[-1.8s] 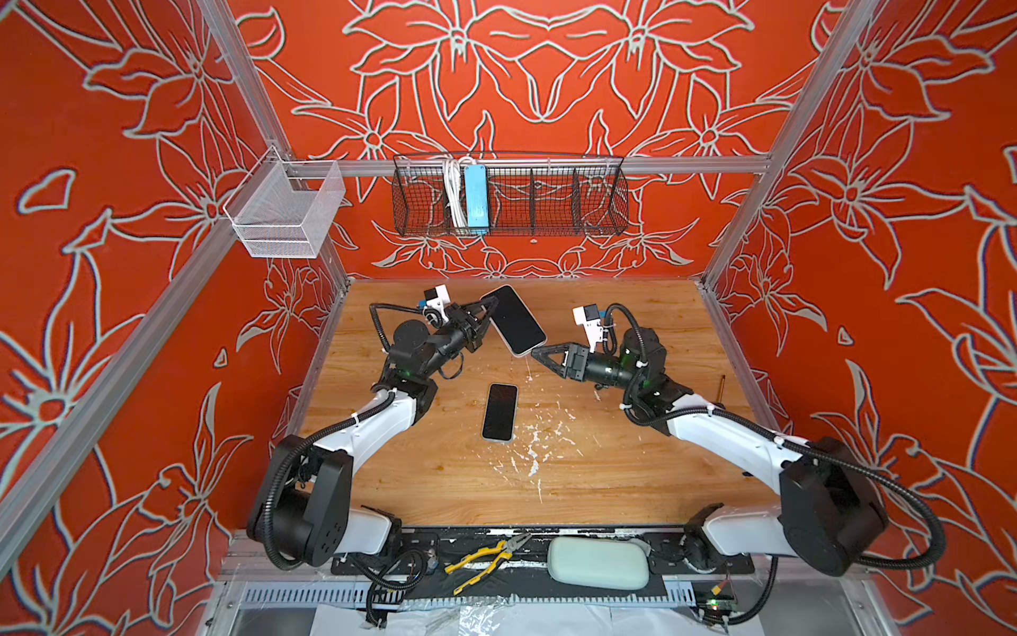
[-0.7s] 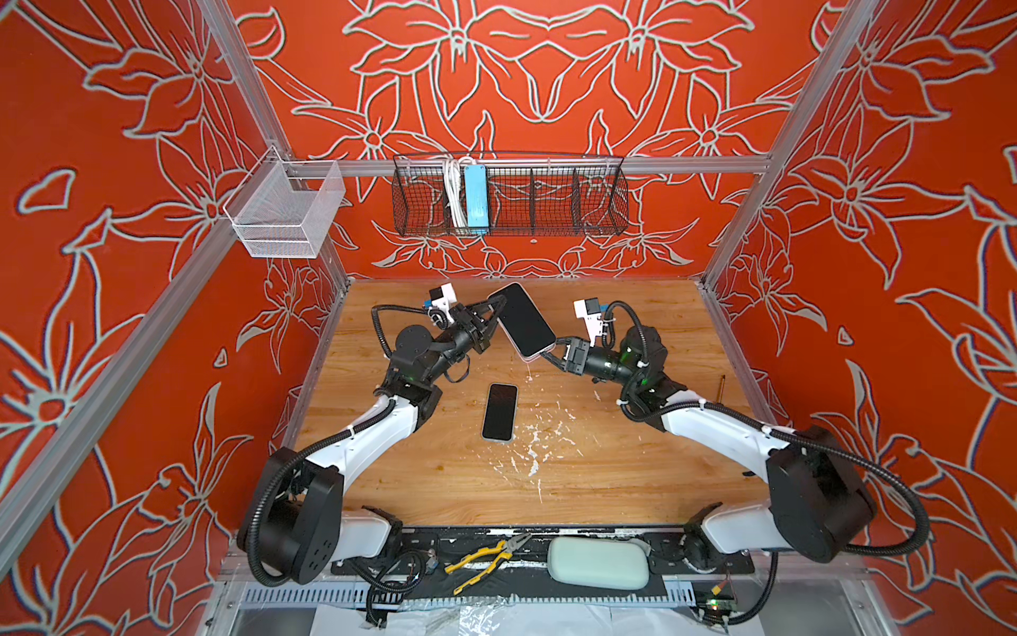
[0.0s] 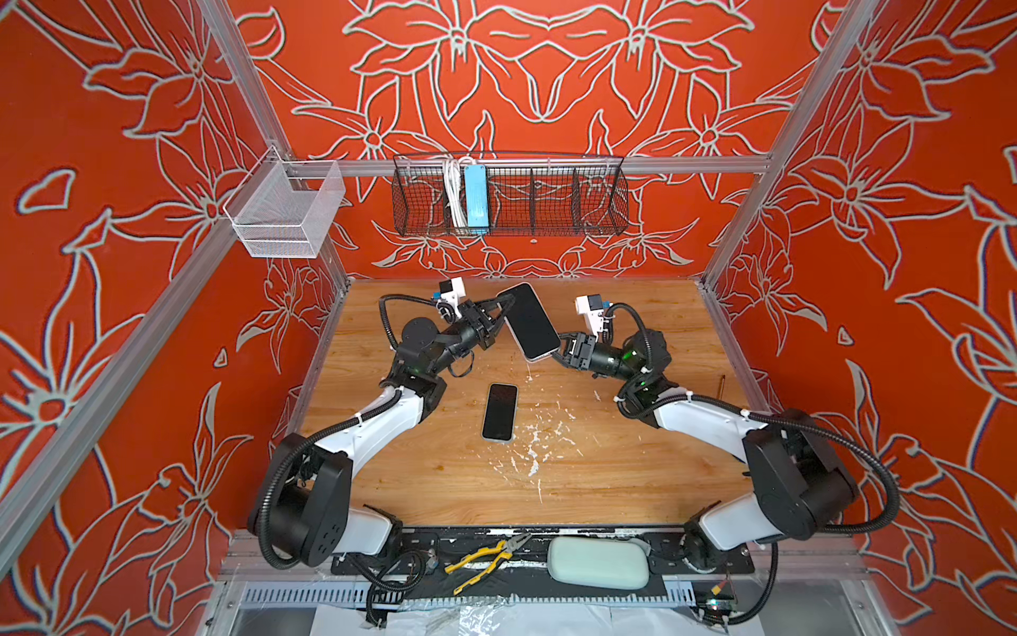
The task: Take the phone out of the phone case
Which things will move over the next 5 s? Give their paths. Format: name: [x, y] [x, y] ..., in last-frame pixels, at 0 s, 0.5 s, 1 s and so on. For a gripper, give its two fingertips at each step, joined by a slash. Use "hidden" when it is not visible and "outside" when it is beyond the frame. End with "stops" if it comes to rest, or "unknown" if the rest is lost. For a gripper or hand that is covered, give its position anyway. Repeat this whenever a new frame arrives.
robot's left gripper: [513, 300]/[513, 298] [518, 296]/[518, 294] [516, 298]/[516, 296] [517, 304]/[516, 296] [523, 312]/[523, 296] [528, 322]/[529, 302] [531, 332]/[534, 311] [537, 350]/[542, 328] [551, 369]/[556, 344] [545, 353]/[544, 327] [548, 347]/[546, 320]
robot's right gripper: [537, 339]/[536, 341] [545, 345]/[544, 346] [550, 342]/[550, 343] [554, 344]/[554, 345] [557, 339]/[557, 340] stops

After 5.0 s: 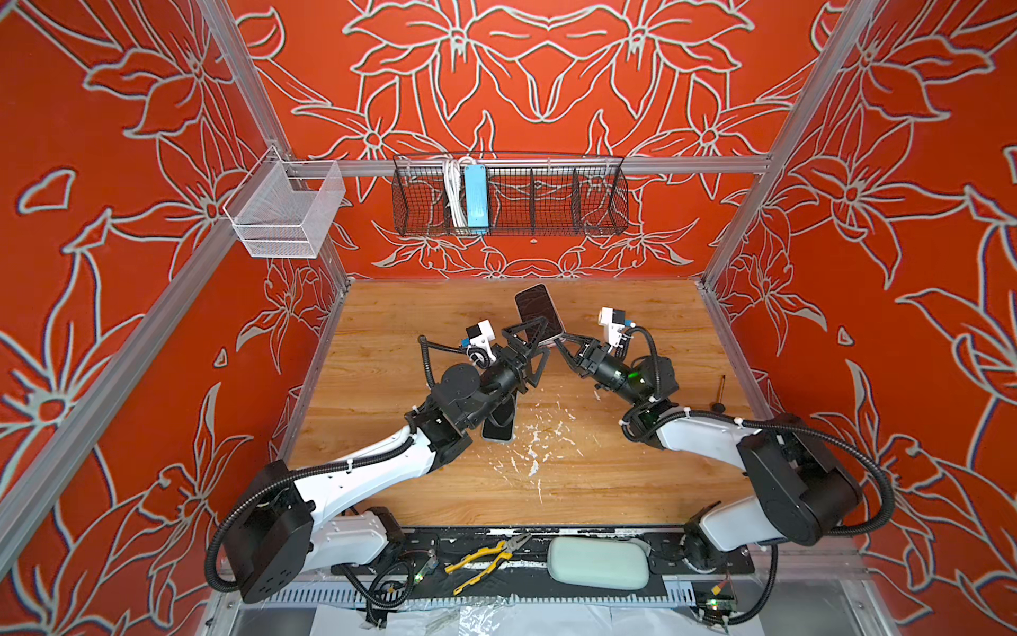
robot's left gripper: [548, 347]/[546, 320] [550, 346]/[546, 319] [549, 344]/[544, 317] [547, 344]/[541, 321] [547, 347]/[538, 320] [550, 343]/[540, 319] [543, 344]/[537, 324] [541, 343]/[535, 322] [535, 338]/[531, 321] [535, 331]/[533, 320] [537, 326]/[537, 324]

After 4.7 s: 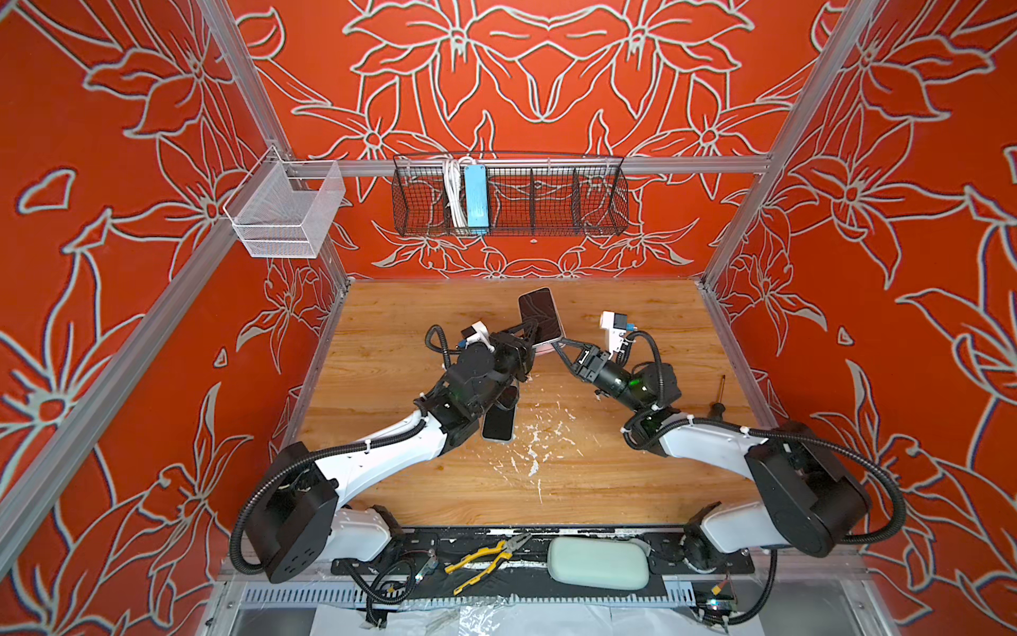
black smartphone: [540, 316] [547, 312] [553, 308] [572, 310] [578, 313] [569, 312] [545, 309] [531, 309] [534, 312] stops
pink phone case: [542, 320] [548, 316] [553, 312] [551, 315] [553, 321] [558, 326] [597, 357] [631, 381] [639, 392] [639, 398] [639, 401]
robot's left gripper: [536, 329]/[535, 321] [538, 324]/[538, 322] [551, 320]/[551, 317] [570, 321]/[569, 319] [574, 324]/[574, 322] [565, 324]/[565, 322] [534, 318]/[534, 316] [528, 319]/[527, 317] [529, 321]/[529, 319] stops
robot's right gripper: [551, 341]/[551, 341] [552, 341]/[552, 341] [559, 336]/[559, 337] [563, 342]/[564, 343] [562, 347]/[563, 348] [566, 349]/[567, 350] [602, 370]/[604, 372] [641, 399]/[643, 401] [647, 407]/[649, 410] [649, 413]/[653, 418] [654, 416]/[661, 424]

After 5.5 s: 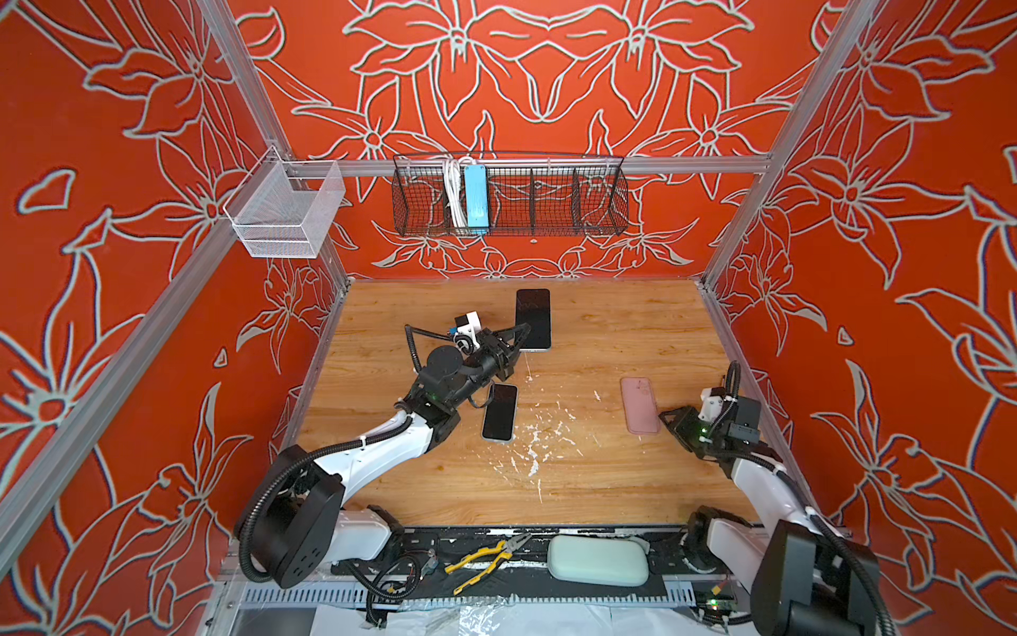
black smartphone: [532, 320] [537, 323] [542, 332] [545, 359] [548, 387] [546, 396] [554, 396] [576, 391] [595, 389] [598, 395] [595, 401]
robot's left gripper: [528, 329]/[528, 327] [534, 336]/[534, 334] [536, 336]/[536, 334] [538, 365]/[538, 363] [545, 399]/[546, 398] [541, 403]/[542, 401] [544, 407]/[546, 406] [573, 399]/[574, 397] [592, 400]/[593, 399] [594, 404]/[595, 402] [591, 410]/[595, 405]
robot's right gripper: [662, 415]/[669, 424] [664, 409]/[673, 418] [639, 397]/[660, 407] [629, 389]/[666, 395] [629, 385]/[667, 389] [631, 390]/[668, 394] [631, 396]/[668, 401] stops

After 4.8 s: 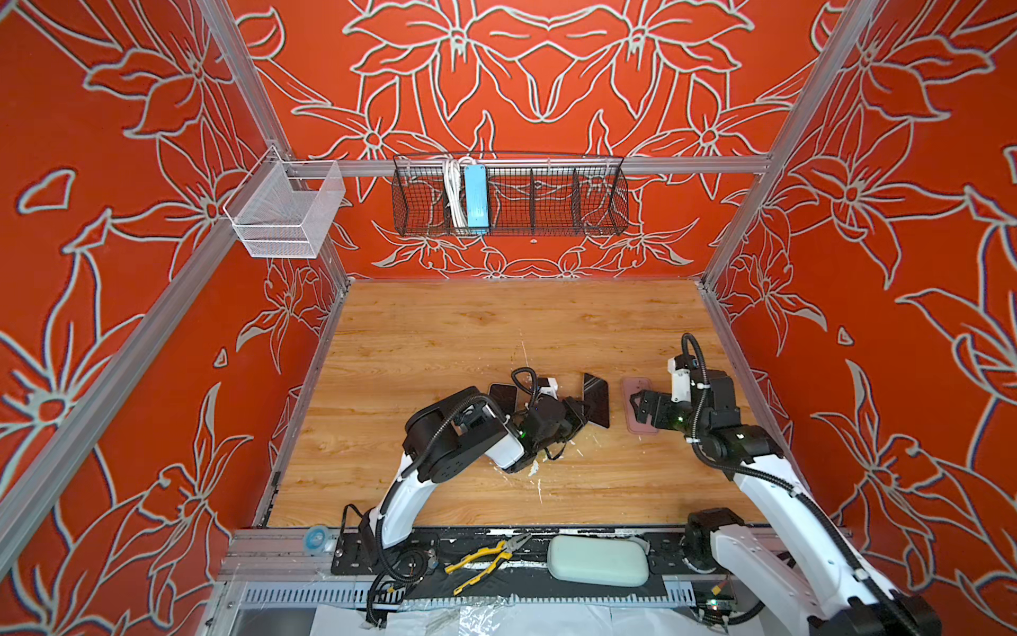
robot's left gripper: [592, 407]/[594, 404] [588, 414]/[594, 408] [586, 420]/[594, 412] [582, 425]/[595, 415] [566, 419]/[591, 404] [508, 398]/[548, 388] [482, 407]/[522, 411] [478, 411]/[516, 417] [483, 402]/[519, 407] stops

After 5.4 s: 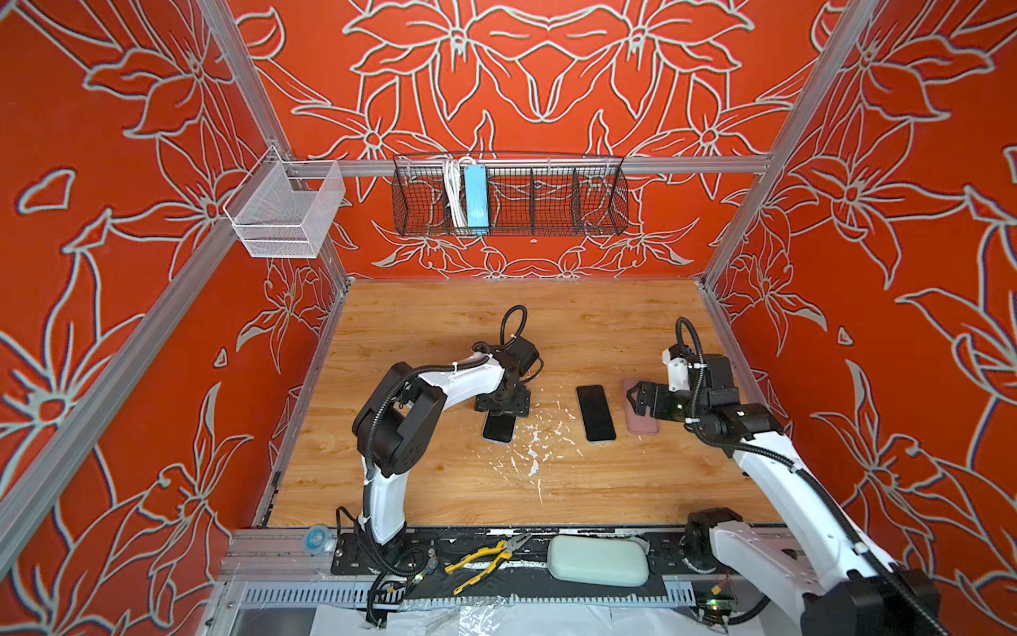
black smartphone with pale rim: [502, 415] [508, 417] [511, 418] [513, 419] [519, 410] [526, 394] [533, 387] [538, 384] [542, 379] [547, 374] [551, 369]
robot's left gripper: [490, 409]/[522, 413] [498, 410]/[530, 416] [500, 409]/[528, 416] [499, 415]/[527, 420] [503, 404]/[530, 405] [515, 388]/[542, 385] [523, 382]/[550, 375] [528, 379]/[555, 371] [530, 375]/[557, 366] [532, 373]/[558, 364] [522, 367]/[557, 354]
robot's right gripper: [628, 394]/[665, 399] [627, 394]/[663, 398] [626, 393]/[662, 398] [617, 390]/[651, 396] [601, 395]/[632, 402] [586, 406]/[610, 412] [562, 411]/[582, 415] [541, 402]/[557, 404] [541, 396]/[546, 397] [545, 394]/[547, 395] [551, 389]/[553, 390]

